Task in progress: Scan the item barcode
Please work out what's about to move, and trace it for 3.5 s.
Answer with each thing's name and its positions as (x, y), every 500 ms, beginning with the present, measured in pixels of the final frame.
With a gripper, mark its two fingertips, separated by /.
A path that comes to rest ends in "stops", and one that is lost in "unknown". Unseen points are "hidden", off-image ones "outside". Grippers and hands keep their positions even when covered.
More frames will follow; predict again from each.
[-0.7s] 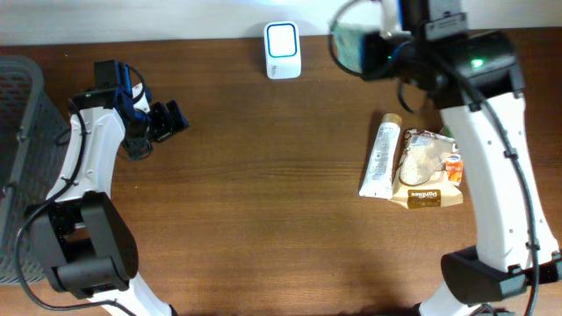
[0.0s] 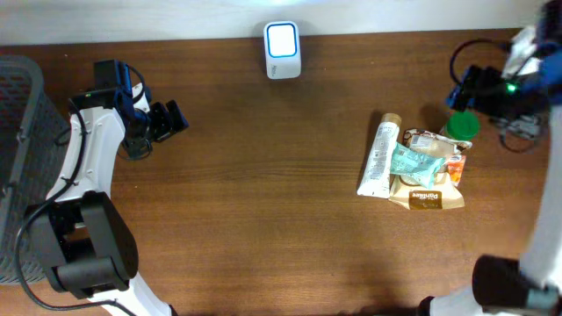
robot's left gripper: (154, 145)/(187, 125) (154, 145)/(187, 125) (154, 145)/(187, 125) (154, 145)/(187, 125) (96, 109)/(149, 91) (114, 190)/(169, 186) (130, 201)/(180, 199) (130, 201)/(180, 199)
robot's right gripper: (446, 99)/(488, 116) (483, 176)/(559, 176) (396, 178)/(449, 164) (383, 196)/(428, 185) stops

